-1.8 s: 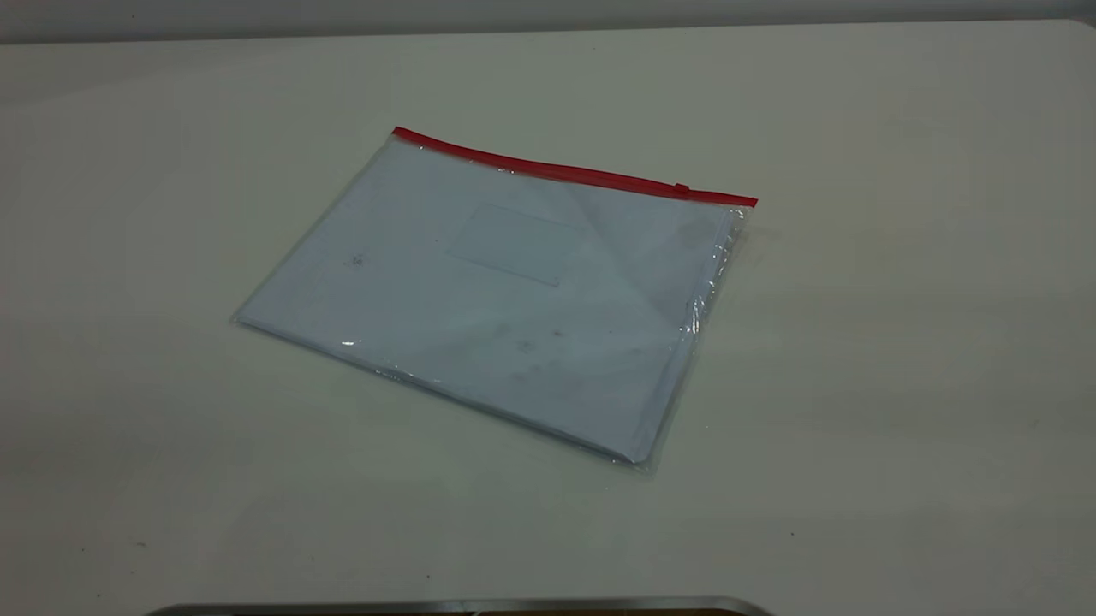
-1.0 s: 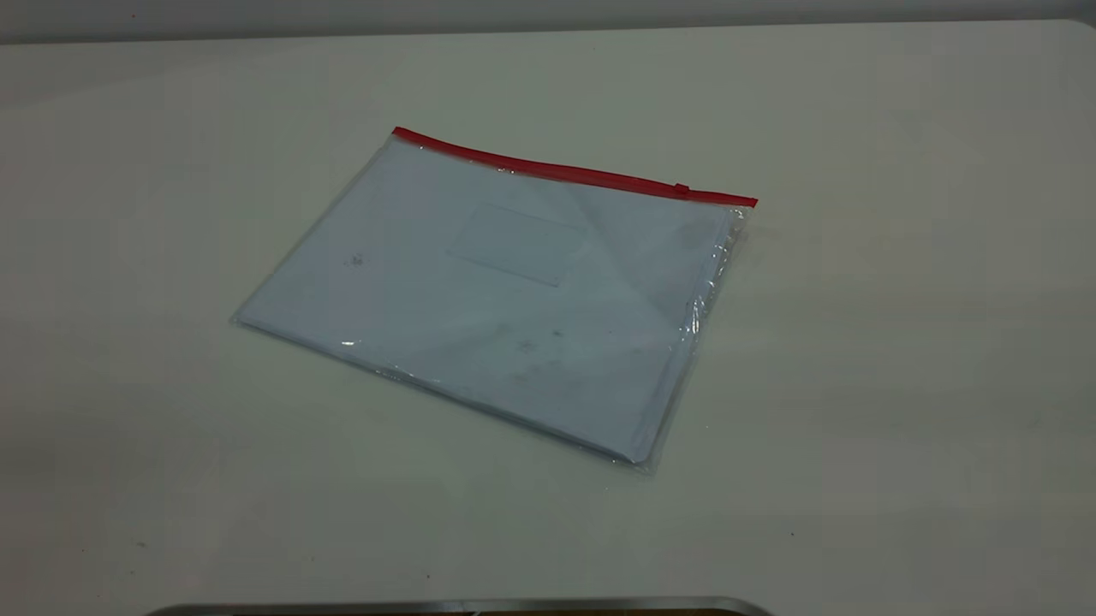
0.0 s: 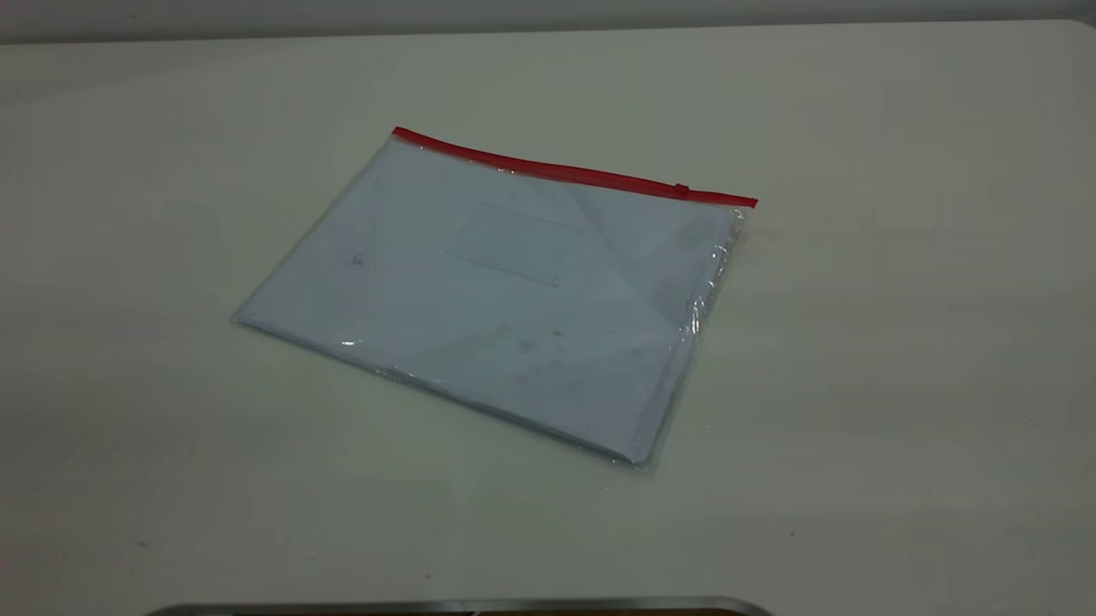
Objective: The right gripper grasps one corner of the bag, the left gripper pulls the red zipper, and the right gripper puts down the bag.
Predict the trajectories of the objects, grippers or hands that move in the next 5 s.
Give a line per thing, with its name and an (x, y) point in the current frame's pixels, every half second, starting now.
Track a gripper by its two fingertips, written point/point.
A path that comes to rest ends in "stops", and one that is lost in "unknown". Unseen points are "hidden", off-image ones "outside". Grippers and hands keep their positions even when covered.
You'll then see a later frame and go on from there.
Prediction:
clear plastic bag with red zipper: (510, 286) (510, 286) (510, 286) (510, 286) (510, 286) (510, 286) (510, 285) (503, 285) (496, 295) (508, 351) (506, 365)
robot's right gripper: outside outside (964, 84)/(1038, 98) (773, 176)/(815, 191) (756, 187)/(792, 202) (727, 188)/(760, 207) (693, 214)/(724, 232) (695, 214)/(702, 218) (686, 216)/(688, 217) (586, 220)/(587, 220) (639, 159)/(640, 158)

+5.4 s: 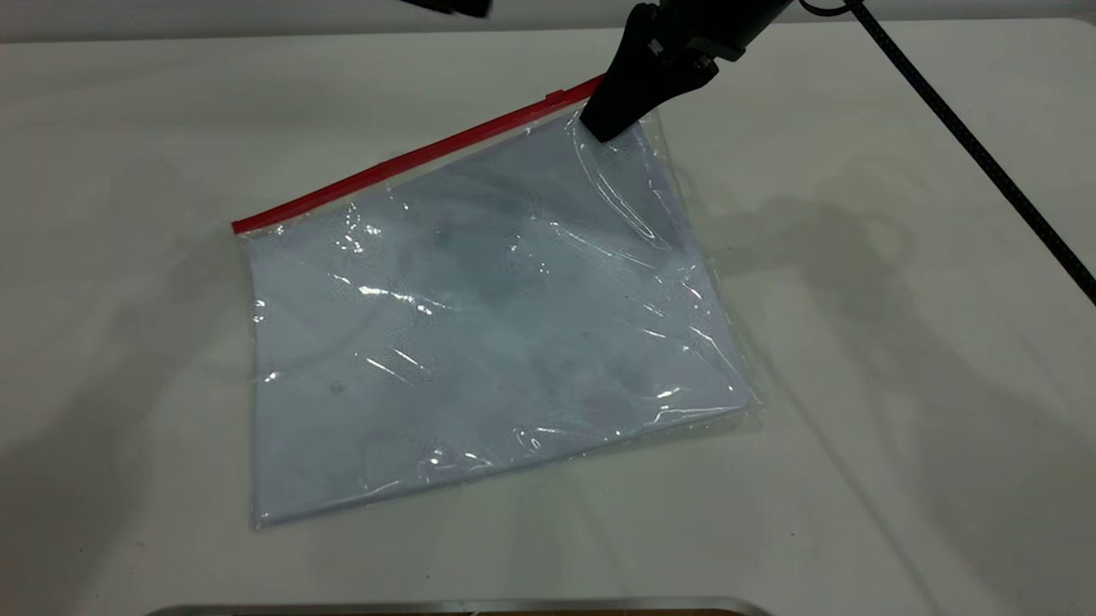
clear plastic bag with red zipper: (485, 311) (486, 308) (486, 307) (487, 306) (491, 308) (490, 301) (506, 285) (521, 270) (540, 257) (559, 246) (559, 242)
robot's left gripper: outside (536, 43)/(558, 40) (560, 75)/(581, 76) (561, 82)/(579, 84) (573, 103)/(584, 104) (574, 89)/(581, 91) (572, 89)/(578, 92) (514, 91)/(521, 94) (450, 121)/(455, 124) (469, 49)/(479, 50) (528, 25)/(551, 34)
robot's right gripper: (606, 123)/(607, 122) (607, 121)/(608, 120) (607, 120)/(608, 119) (607, 120)/(608, 119) (610, 123)/(612, 122) (610, 116)/(611, 115) (618, 110)/(620, 109) (639, 81)/(640, 81) (708, 56)/(710, 56) (710, 55)/(712, 55) (655, 66)/(657, 66)

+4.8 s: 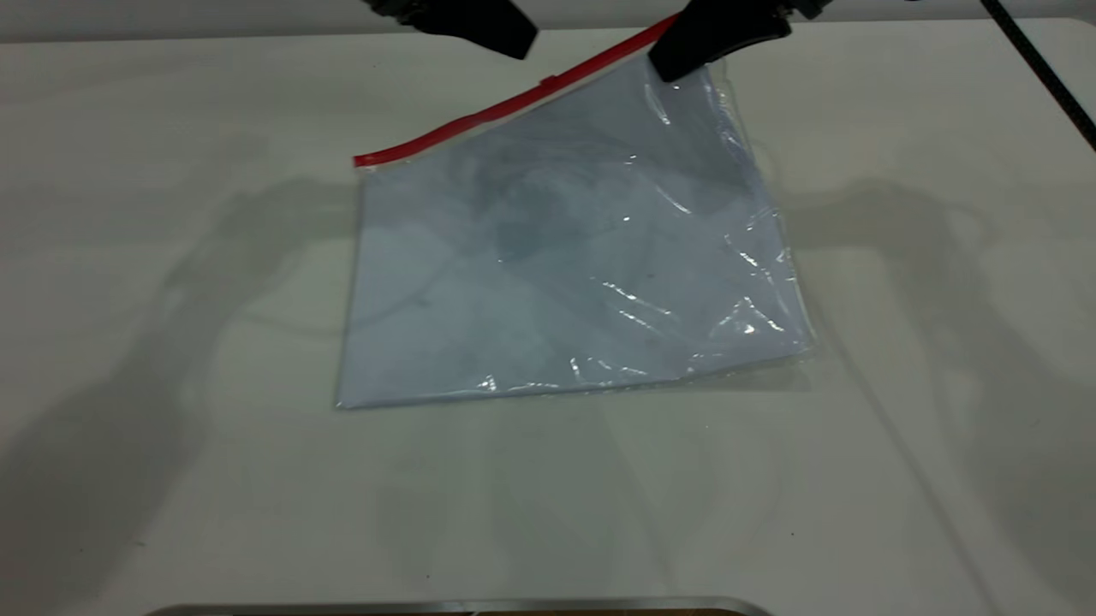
clear plastic bag with red zipper: (569, 240) (553, 243) (553, 243) (556, 241) (569, 232) (583, 223) (598, 204) (619, 185) (632, 179) (612, 224) (593, 266)
robot's left gripper: (508, 27)/(528, 32) (527, 47)/(549, 58) (532, 67)/(547, 75) (537, 70)/(541, 72) (533, 79)/(535, 81) (496, 84)/(499, 85) (443, 103)/(445, 105) (381, 145)/(384, 147) (369, 135)/(374, 137) outside outside
robot's right gripper: (673, 65)/(674, 65) (654, 67)/(655, 67) (653, 67)/(655, 67) (653, 67)/(655, 67) (653, 65)/(654, 65) (660, 19)/(662, 20) outside outside outside (691, 94)/(696, 95) (812, 106)/(852, 91)

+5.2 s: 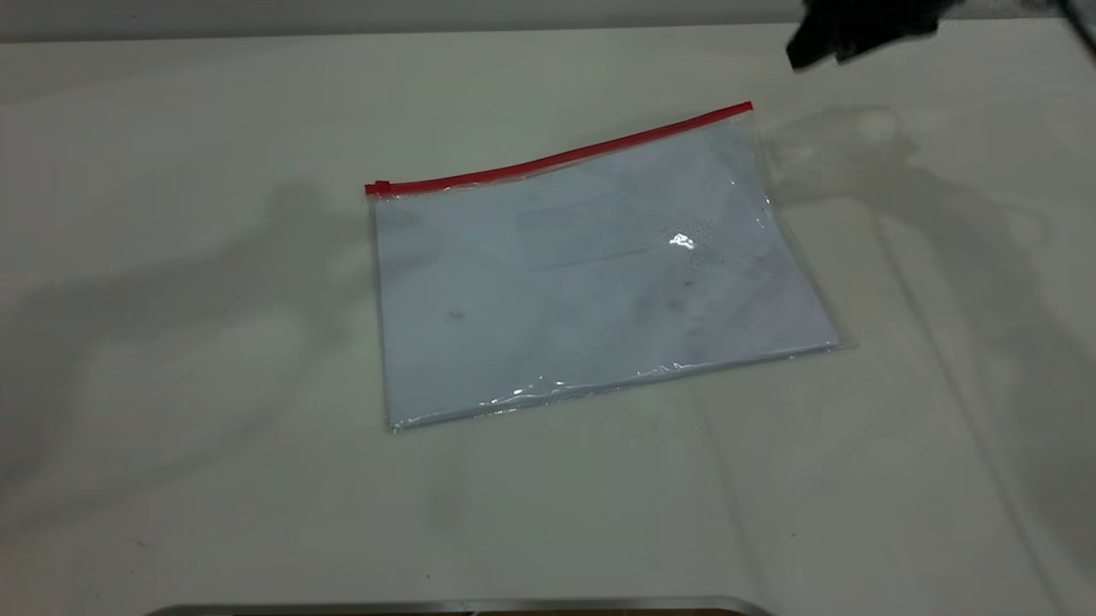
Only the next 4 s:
robot's right gripper: (802, 56)/(844, 48) outside outside outside outside outside outside outside outside

